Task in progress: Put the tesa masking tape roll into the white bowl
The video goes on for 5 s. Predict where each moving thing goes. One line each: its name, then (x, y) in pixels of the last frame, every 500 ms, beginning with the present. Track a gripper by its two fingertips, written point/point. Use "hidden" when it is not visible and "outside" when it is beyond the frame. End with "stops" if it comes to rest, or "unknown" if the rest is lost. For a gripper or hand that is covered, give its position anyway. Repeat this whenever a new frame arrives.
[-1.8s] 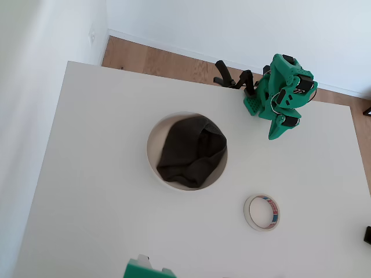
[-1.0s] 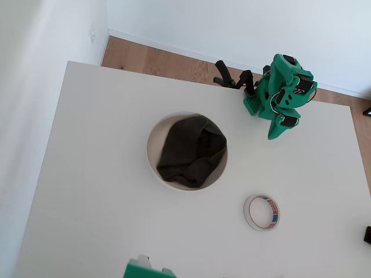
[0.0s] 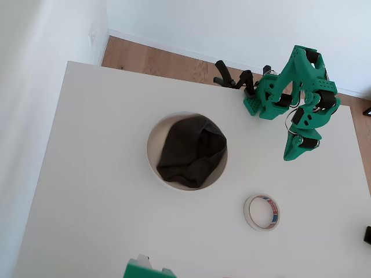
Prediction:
white masking tape roll: (261, 213) (261, 213) (261, 213) (261, 213) (261, 213) (261, 213) (263, 211) (267, 211) (279, 212) (283, 193) (239, 160)
gripper: (283, 161)/(283, 161) (259, 181)/(259, 181) (252, 190)/(252, 190) (269, 194)/(269, 194) (271, 196)/(272, 207) (269, 194)/(270, 204) (269, 194)/(269, 203) (270, 195)/(270, 199) (272, 197)/(272, 199) (293, 184)/(293, 186) (238, 145)/(237, 145)

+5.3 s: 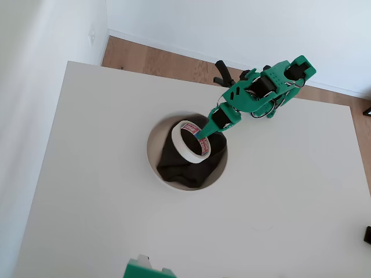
white masking tape roll: (191, 142) (181, 145) (171, 149) (161, 152) stops
gripper: (201, 139)/(199, 139) (178, 141)/(176, 142) (178, 143)/(169, 146) (183, 147)/(183, 147) (264, 150)/(264, 150) (303, 133)/(303, 133) (285, 138)/(285, 138) (280, 139)/(280, 139) (272, 140)/(272, 140) stops

